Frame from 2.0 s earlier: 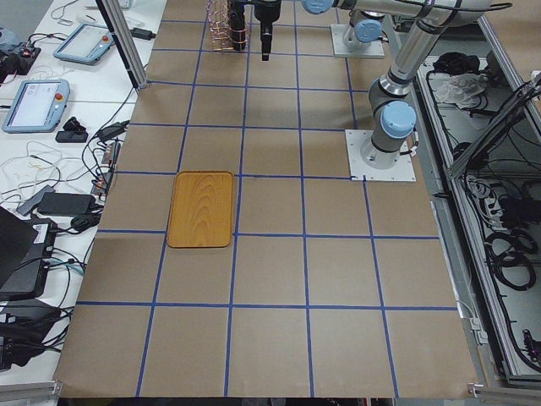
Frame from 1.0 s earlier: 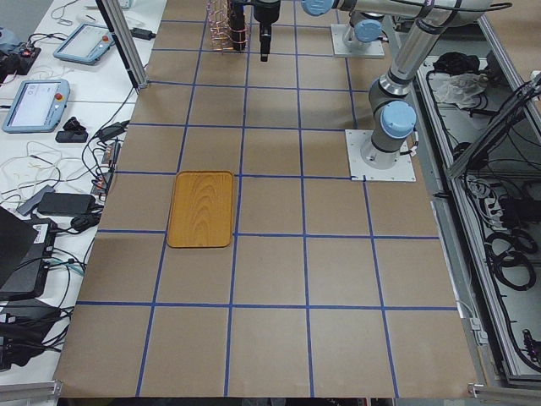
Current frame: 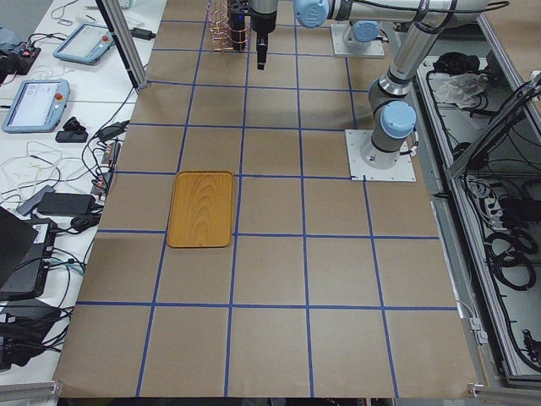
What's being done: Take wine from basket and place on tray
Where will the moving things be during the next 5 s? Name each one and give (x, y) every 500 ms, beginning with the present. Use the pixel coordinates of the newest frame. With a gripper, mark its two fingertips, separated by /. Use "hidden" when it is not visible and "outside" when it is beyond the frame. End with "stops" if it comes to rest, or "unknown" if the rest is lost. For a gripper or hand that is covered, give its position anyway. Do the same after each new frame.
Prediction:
robot's left gripper: (261, 69)/(262, 52) (260, 70)/(261, 52) (260, 74)/(260, 56) (256, 78)/(257, 60) (255, 78)/(256, 61) (254, 79)/(255, 62) stops

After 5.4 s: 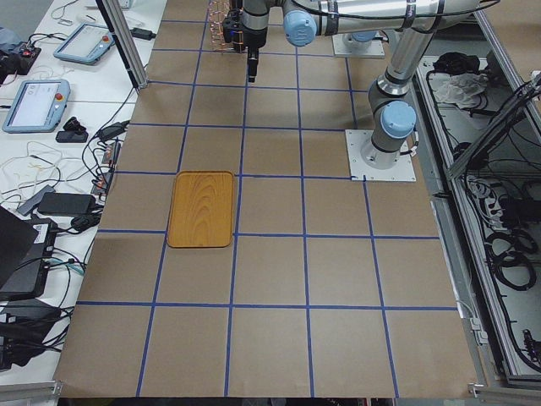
dark wine bottle: hidden hidden hidden (263, 62) (270, 69) (279, 77) (282, 81) stops
robot's left gripper: (252, 82)/(253, 65) (252, 83)/(252, 66) (251, 84)/(252, 67) (252, 88)/(252, 71) (252, 89)/(252, 71) (253, 90)/(252, 72) (253, 90)/(253, 73) (254, 88)/(253, 71) (258, 83)/(256, 65) (262, 78)/(261, 60) (272, 63)/(270, 46)
robot's right gripper: outside outside (259, 5)/(258, 0) (265, 37)/(263, 32) (278, 54)/(277, 50) (285, 61)/(283, 56) (284, 64)/(282, 59) (280, 66)/(277, 56) (279, 64)/(274, 52) (262, 38)/(259, 26) (243, 4)/outside

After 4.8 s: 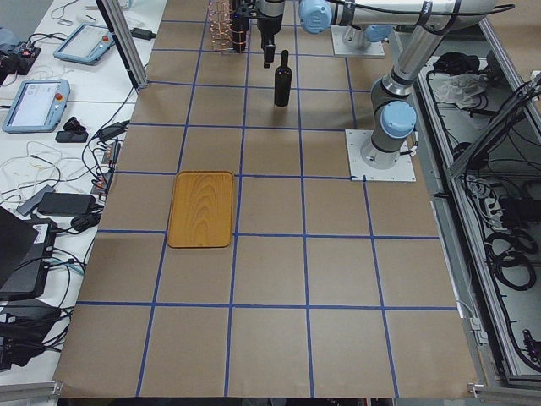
dark wine bottle: (282, 81) (282, 81) (282, 81) (282, 81) (282, 81) (282, 81) (266, 85) (249, 88) (231, 119) (214, 167) (213, 179)
robot's left gripper: (267, 67)/(265, 50) (283, 63)/(280, 47) (289, 62)/(286, 47) (287, 65)/(284, 51) (286, 67)/(283, 56) (285, 65)/(284, 60) (280, 57)/(278, 52) (252, 58)/(252, 51) (233, 111)/(232, 103) (213, 154)/(214, 146) (211, 166)/(211, 158)
robot's right gripper: (247, 14)/(245, 3) outside outside outside outside outside outside outside stops

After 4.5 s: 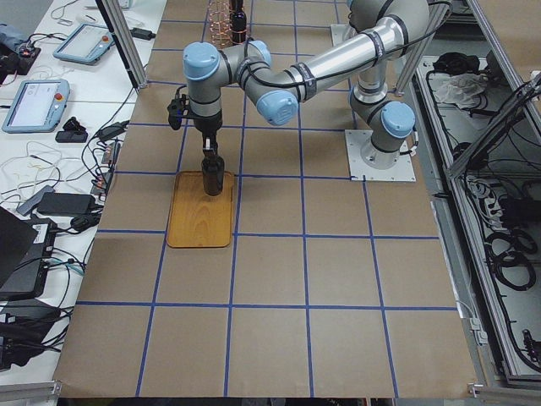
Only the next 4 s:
dark wine bottle: (212, 171) (213, 180) stops
robot's left gripper: (212, 157)/(213, 149) (211, 167)/(211, 158) (214, 169)/(215, 160) (221, 160)/(221, 138) (238, 111)/(236, 90) (256, 67)/(254, 50) (264, 57)/(262, 40) stops

